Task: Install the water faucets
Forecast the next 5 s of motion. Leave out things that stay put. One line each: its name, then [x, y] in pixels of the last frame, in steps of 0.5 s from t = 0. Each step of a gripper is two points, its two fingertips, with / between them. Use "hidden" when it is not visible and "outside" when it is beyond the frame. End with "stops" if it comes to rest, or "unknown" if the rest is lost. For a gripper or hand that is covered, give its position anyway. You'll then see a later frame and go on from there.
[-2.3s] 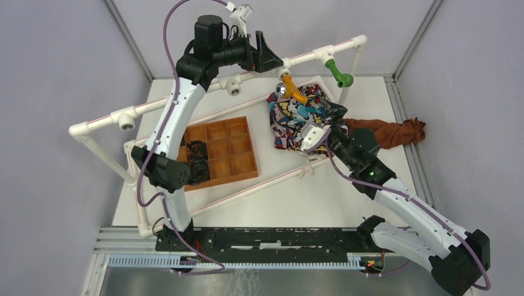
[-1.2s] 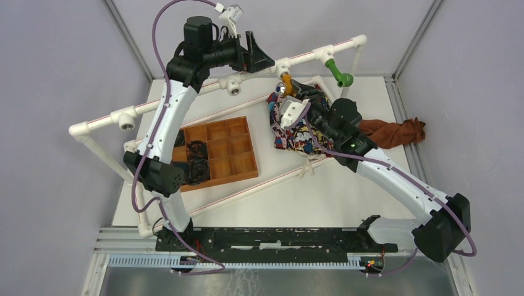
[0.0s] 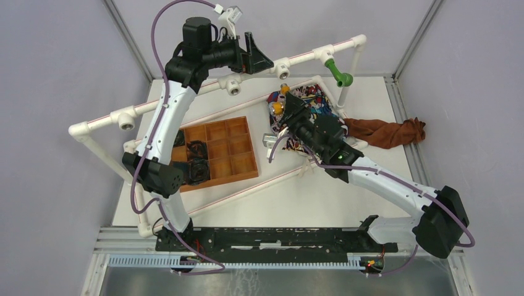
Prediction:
orange faucet: [284, 101] [296, 109] [312, 121] [314, 121] [309, 135] [305, 146] [302, 149] [298, 151] stops
robot's left gripper: [257, 61]/[272, 63] [251, 56]/[268, 58] [241, 62]/[257, 71] [269, 110]/[280, 130] [268, 138]/[276, 157] [280, 132]/[286, 153] [296, 131]/[302, 154] [304, 136]/[309, 154] [302, 134]/[309, 155] [303, 140]/[307, 151] [303, 141]/[307, 150]
robot's right gripper: [286, 98]/[286, 93] [296, 107]/[298, 101] [305, 120]/[310, 114] [305, 125]/[310, 120] [298, 142]/[299, 136] [298, 153]/[297, 146] [293, 159]/[292, 153] [289, 161]/[288, 155] stops

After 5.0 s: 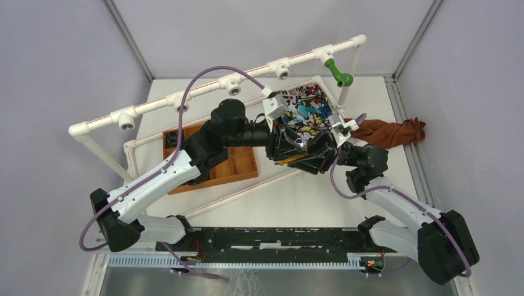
orange faucet: [296, 154] [294, 154] [293, 155] [293, 155] [292, 155] [292, 154] [292, 154] [291, 154] [291, 154] [291, 152] [301, 122]
robot's left gripper: [303, 141]/[306, 150] [300, 141]/[303, 151] [297, 142]/[301, 152] [297, 143]/[300, 153] [297, 143]/[300, 154] [297, 143]/[300, 154] [296, 141]/[300, 152] [295, 143]/[299, 153] [295, 143]/[298, 154] [295, 143]/[298, 153] [285, 110]/[299, 135]
robot's right gripper: [288, 162]/[287, 155] [287, 164]/[286, 148] [286, 165]/[287, 143] [282, 170]/[281, 147] [279, 166]/[278, 153] [278, 167]/[277, 154] [278, 166]/[276, 157] [278, 165]/[276, 157] [277, 167]/[275, 156] [276, 165]/[275, 158] [285, 138]/[288, 132]

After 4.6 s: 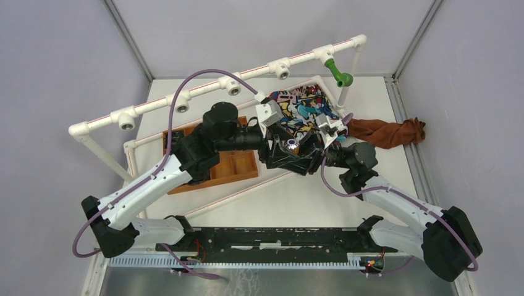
orange faucet: [291, 151] [305, 112] [298, 110] [292, 106] [289, 97] [287, 96] [285, 94] [283, 93] stops
robot's left gripper: [294, 137]/[299, 156] [273, 70]/[294, 92] [272, 55]/[292, 62] [269, 52]/[287, 57] [271, 56]/[287, 60] [272, 56]/[287, 60] [276, 60]/[284, 62] [278, 57]/[281, 58] stops
robot's right gripper: [277, 162]/[276, 156] [295, 116]/[300, 110] [296, 104]/[302, 98] [292, 103]/[294, 98] [292, 92]/[293, 89] [288, 89]/[289, 85] [286, 91]/[286, 86] [286, 87]/[286, 82] stops

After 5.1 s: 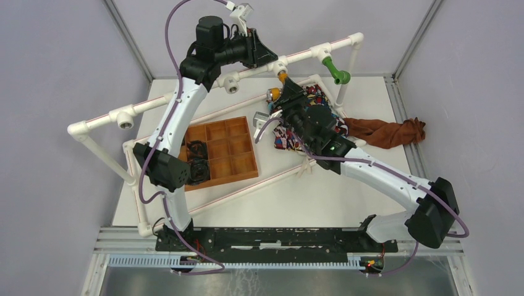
robot's left gripper: [274, 56]/[278, 57] [272, 57]/[279, 59] [272, 59]/[278, 61] [272, 58]/[278, 60] [271, 58]/[277, 60] [271, 57]/[277, 59] [270, 58]/[276, 60] [268, 59]/[277, 61] [268, 63]/[281, 68] stops

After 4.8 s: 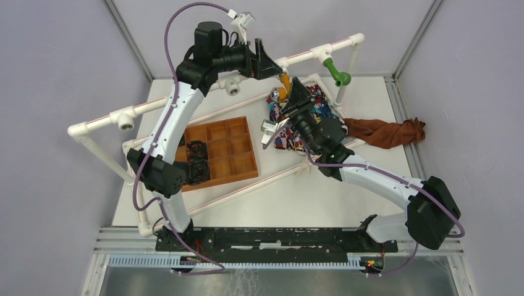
orange faucet: [287, 89] [286, 89] [286, 88] [285, 88] [281, 89] [276, 93] [276, 93] [300, 99] [314, 110] [306, 128] [299, 138]
robot's left gripper: [268, 66]/[282, 70] [268, 66]/[282, 71] [267, 66]/[281, 70] [267, 65]/[281, 70] [265, 64]/[279, 68] [262, 64]/[277, 68] [262, 64]/[277, 67] [259, 63]/[275, 67] [222, 67]/[240, 86] [249, 129]/[255, 151] [267, 139]/[271, 155]
robot's right gripper: [292, 83]/[292, 79] [293, 82]/[293, 79] [291, 87]/[292, 79] [287, 88]/[289, 79] [286, 83]/[288, 78] [279, 87]/[277, 84] [279, 87]/[277, 84] [291, 97]/[293, 91] [304, 110]/[310, 104] [297, 132]/[298, 127] [290, 141]/[290, 137]

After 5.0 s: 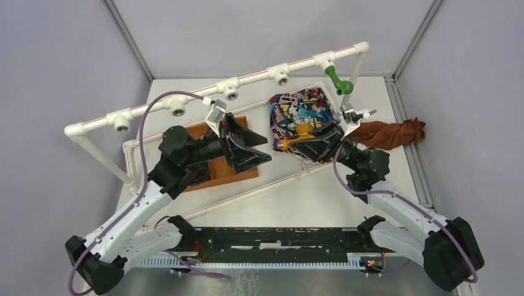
orange faucet: [299, 138] [279, 151] [275, 152] [273, 152] [270, 154] [268, 157] [267, 157] [273, 150] [290, 132] [307, 115] [297, 113]
robot's left gripper: [267, 139]/[271, 154] [276, 130]/[280, 144] [279, 135]/[281, 141] [279, 138]/[280, 143] [275, 140]/[277, 148] [275, 147]/[276, 155] [274, 146]/[276, 154] [275, 144]/[277, 152] [258, 98]/[271, 116] [268, 55]/[286, 63] [266, 60]/[283, 63]
robot's right gripper: [290, 141]/[289, 138] [271, 157]/[271, 153] [267, 159]/[266, 155] [266, 159]/[265, 154] [263, 161]/[263, 154] [263, 169]/[263, 155] [262, 166]/[261, 159] [261, 164]/[261, 159] [284, 134]/[289, 129] [305, 108]/[311, 102] [287, 110]/[290, 104]

